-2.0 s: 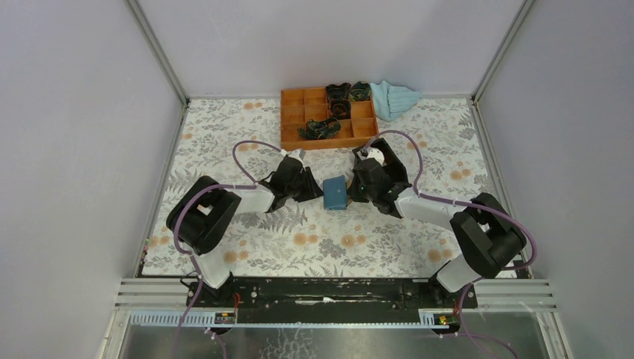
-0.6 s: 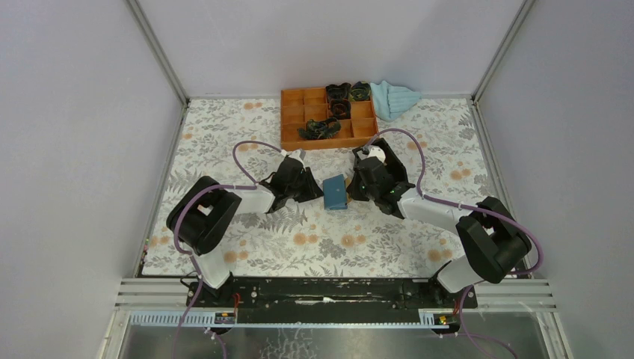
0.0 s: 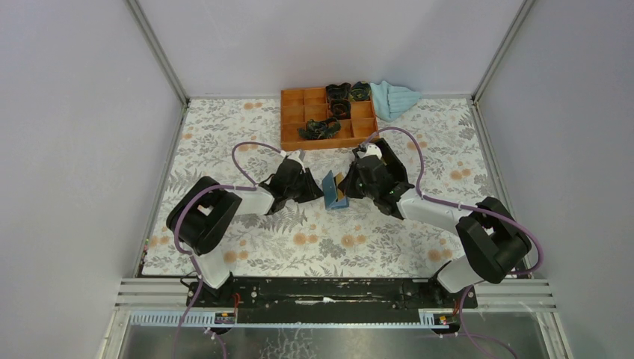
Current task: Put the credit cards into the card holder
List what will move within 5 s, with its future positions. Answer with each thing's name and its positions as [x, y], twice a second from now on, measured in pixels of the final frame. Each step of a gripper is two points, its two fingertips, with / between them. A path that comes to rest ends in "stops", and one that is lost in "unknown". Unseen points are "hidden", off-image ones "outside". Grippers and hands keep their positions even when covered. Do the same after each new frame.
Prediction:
robot's left gripper: [319, 193]/[322, 192] [319, 193]/[322, 192] [319, 194]/[322, 193] [308, 202]/[313, 201] [300, 201]/[305, 200] [304, 207]/[309, 206] [309, 205]/[314, 204] stops
robot's right gripper: [339, 186]/[339, 186] [339, 186]/[339, 186] [330, 189]/[330, 189] [329, 194]/[329, 194] [331, 192]/[331, 192] [337, 184]/[337, 184] [339, 185]/[339, 185] stops

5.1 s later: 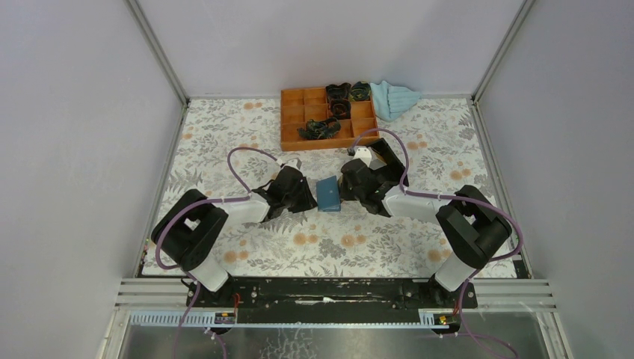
gold credit card: [342, 186] [342, 186] [342, 185] [342, 185] [342, 184] [342, 184] [342, 183] [342, 183] [335, 182] [327, 181] [323, 186]
robot's right gripper: [342, 188]/[342, 188] [341, 188]/[341, 188] [342, 189]/[342, 189] [342, 188]/[342, 188] [342, 187]/[342, 187] [342, 187]/[342, 187] [342, 186]/[342, 186] [342, 186]/[342, 186] [334, 185]/[334, 185] [328, 181]/[328, 181] [323, 190]/[323, 190]

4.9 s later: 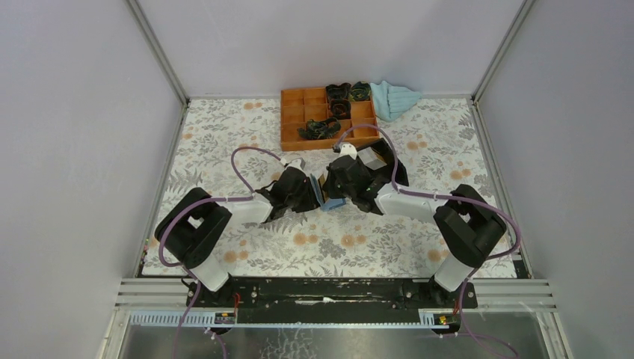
blue card holder: [327, 192] [319, 193] [310, 195] [303, 200] stops
gold credit card: [324, 184] hidden hidden hidden hidden hidden [308, 200] stops
robot's left gripper: [315, 203]/[319, 202] [311, 206]/[316, 205] [296, 209]/[303, 207] [284, 196]/[292, 193] [288, 201]/[295, 198] [288, 203]/[295, 200] [287, 206]/[294, 203] stops
robot's right gripper: [324, 187]/[324, 187] [319, 194]/[319, 194] [308, 196]/[308, 196] [308, 196]/[308, 196] [307, 196]/[307, 196] [310, 196]/[310, 196] stops

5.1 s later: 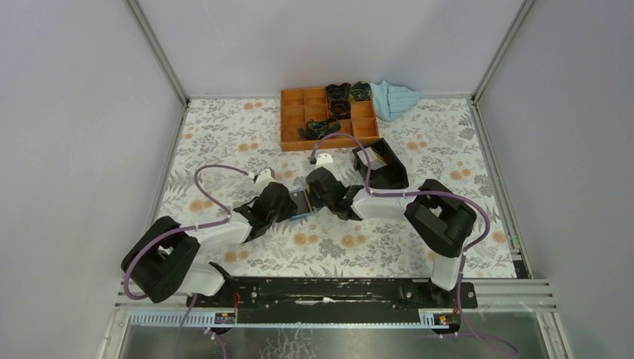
blue card holder: [302, 203] [305, 201] [309, 201] [314, 201] [319, 200] [324, 199] [330, 197] [336, 196] stops
robot's left gripper: [290, 207]/[296, 204] [294, 200]/[299, 197] [303, 190]/[308, 187] [313, 186]/[318, 183] [317, 186]/[322, 184] [325, 183]/[329, 181] [331, 181]/[335, 179] [331, 183]/[335, 181] [329, 189]/[334, 187] [330, 184]/[334, 182] [334, 181]/[340, 179]
robot's right gripper: [313, 194]/[313, 194] [315, 192]/[315, 192] [320, 193]/[320, 193] [324, 193]/[324, 193] [329, 193]/[329, 193] [334, 189]/[334, 189] [341, 186]/[341, 186] stops

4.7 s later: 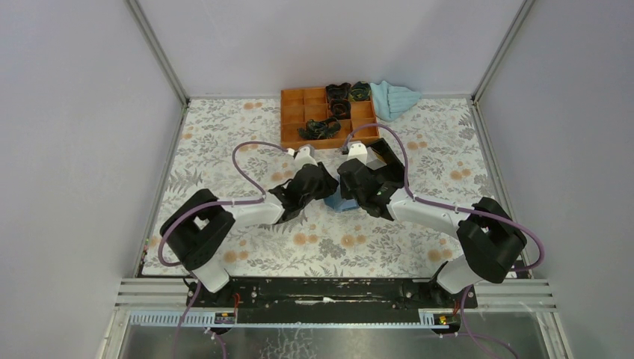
blue card holder: [340, 195] [338, 195] [337, 195] [336, 196] [334, 197] [332, 197] [331, 197] [330, 198] [328, 198] stops
robot's left gripper: [331, 182]/[336, 180] [334, 182]/[339, 181] [333, 185]/[338, 183] [332, 186]/[337, 185] [329, 191]/[334, 190] [327, 192]/[332, 191] [324, 194]/[329, 193] [323, 195]/[328, 194] [322, 197]/[327, 196] [317, 195]/[322, 194] [307, 201]/[313, 199]

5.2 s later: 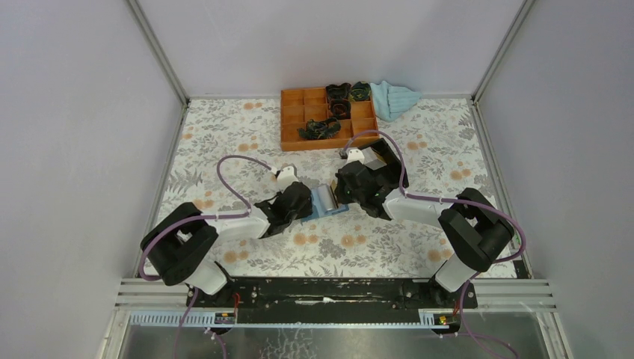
blue card holder: [323, 200] [321, 201] [320, 201] [316, 202] [312, 203] stops
gold credit card: [334, 191] [327, 191] [320, 194] [316, 198] [313, 200] hidden hidden hidden hidden hidden hidden
robot's left gripper: [305, 204]/[310, 203] [304, 206]/[309, 205] [305, 206]/[309, 205] [302, 203]/[307, 201] [299, 195]/[305, 193] [298, 195]/[304, 193] [295, 187]/[301, 185] [298, 183]/[303, 181] [287, 183]/[291, 181] [296, 178]/[300, 176] [305, 181]/[309, 180]
robot's right gripper: [336, 191]/[336, 191] [328, 192]/[328, 192] [320, 198]/[320, 198] [315, 198]/[315, 198] [312, 200]/[312, 200] [314, 200]/[314, 200] [312, 201]/[312, 201] [316, 200]/[316, 200] [312, 208]/[312, 208] stops

